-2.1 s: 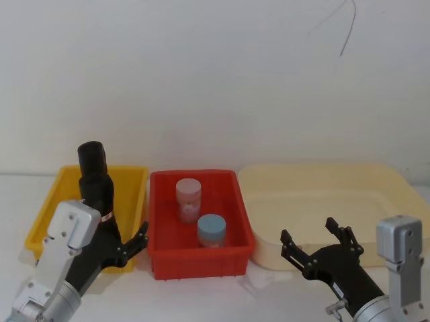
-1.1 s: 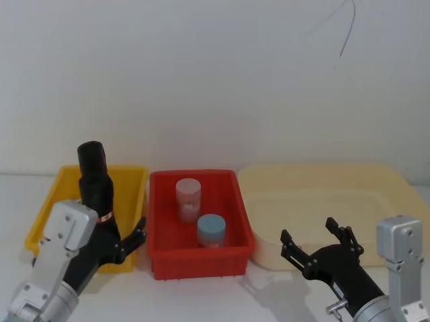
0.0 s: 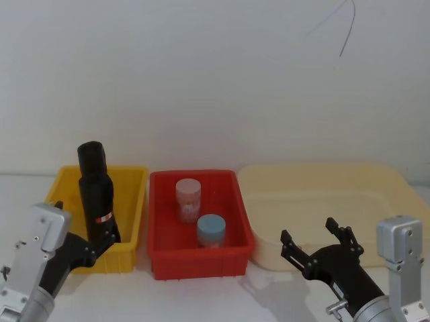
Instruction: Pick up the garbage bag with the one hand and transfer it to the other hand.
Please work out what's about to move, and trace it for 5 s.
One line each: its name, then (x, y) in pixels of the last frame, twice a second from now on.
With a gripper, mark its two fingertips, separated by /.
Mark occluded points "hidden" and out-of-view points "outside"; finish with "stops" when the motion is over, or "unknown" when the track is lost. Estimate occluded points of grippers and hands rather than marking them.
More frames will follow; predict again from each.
black garbage bag roll: (101, 213) (101, 213) (101, 213) (101, 213) (102, 213) (111, 195) (126, 167) (153, 146) (199, 145) (232, 152) (243, 158)
robot's left gripper: (63, 203)/(110, 222) (56, 201)/(103, 216) (66, 194)/(111, 208) (79, 192)/(122, 203) (85, 188)/(116, 194) (92, 173)/(112, 177) (108, 135)/(125, 140) (147, 115)/(164, 121) (195, 114)/(210, 121) (245, 124)/(259, 133) (261, 133)/(274, 142)

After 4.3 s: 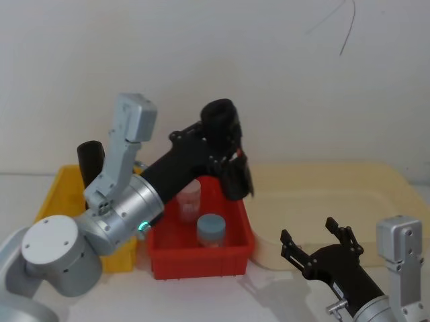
black garbage bag roll: (227, 150) (239, 155) (250, 161) (262, 167) (262, 167) (262, 168) (262, 168) (261, 168) (262, 166) (275, 160) (309, 165)
robot's left gripper: (225, 119)/(240, 128) (259, 130)/(272, 139) (262, 136)/(275, 145) (263, 138)/(276, 147) (263, 138)/(276, 147) (263, 138)/(276, 147) (263, 138)/(276, 147) (263, 138)/(276, 147) (263, 138)/(276, 147) (256, 132)/(285, 153) (252, 131)/(287, 156)
robot's right gripper: (282, 237)/(325, 224) (282, 237)/(325, 224) (282, 237)/(325, 224) (269, 231)/(312, 213) (251, 223)/(292, 203) (240, 213)/(280, 193) (231, 200)/(269, 180) (231, 188)/(260, 175) (238, 181)/(260, 172) (247, 174)/(269, 166) (286, 168)/(308, 165)

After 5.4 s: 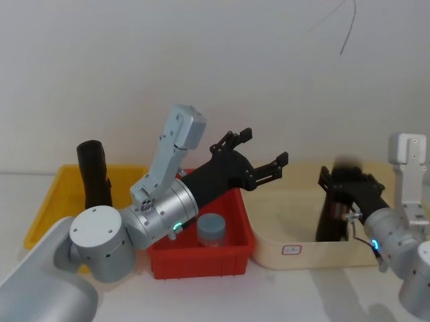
black garbage bag roll: (339, 205) (341, 213) (378, 237) stops
robot's left gripper: (252, 131)/(287, 156) (241, 128)/(277, 152) (201, 122)/(240, 144) (155, 126)/(199, 145) (140, 128)/(184, 147) (135, 129)/(180, 148) stops
robot's right gripper: (323, 173)/(351, 172) (344, 169)/(386, 166) (338, 137)/(383, 128) (294, 131)/(338, 116) (240, 162)/(280, 144) (194, 209)/(230, 186) (171, 245)/(203, 219) (175, 242)/(206, 218) (188, 228)/(219, 207) (191, 230)/(222, 209) (191, 230)/(221, 210)

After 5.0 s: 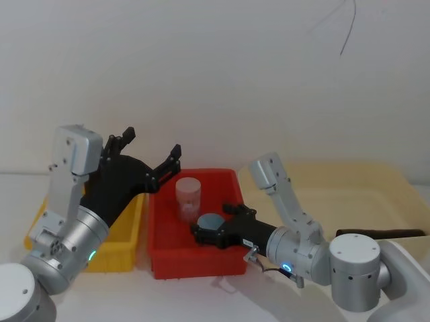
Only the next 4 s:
jar with blue lid: (211, 235) (211, 235) (211, 235) (211, 235) (218, 211) (252, 162) (289, 163) (286, 185) (272, 208)
robot's right gripper: (191, 230)/(221, 210) (190, 233)/(221, 213) (191, 234)/(219, 215) (195, 231)/(215, 218) (201, 208)/(222, 195) (237, 149)/(260, 139) (280, 149)/(303, 141) (289, 184)/(320, 172) (290, 179)/(326, 166)

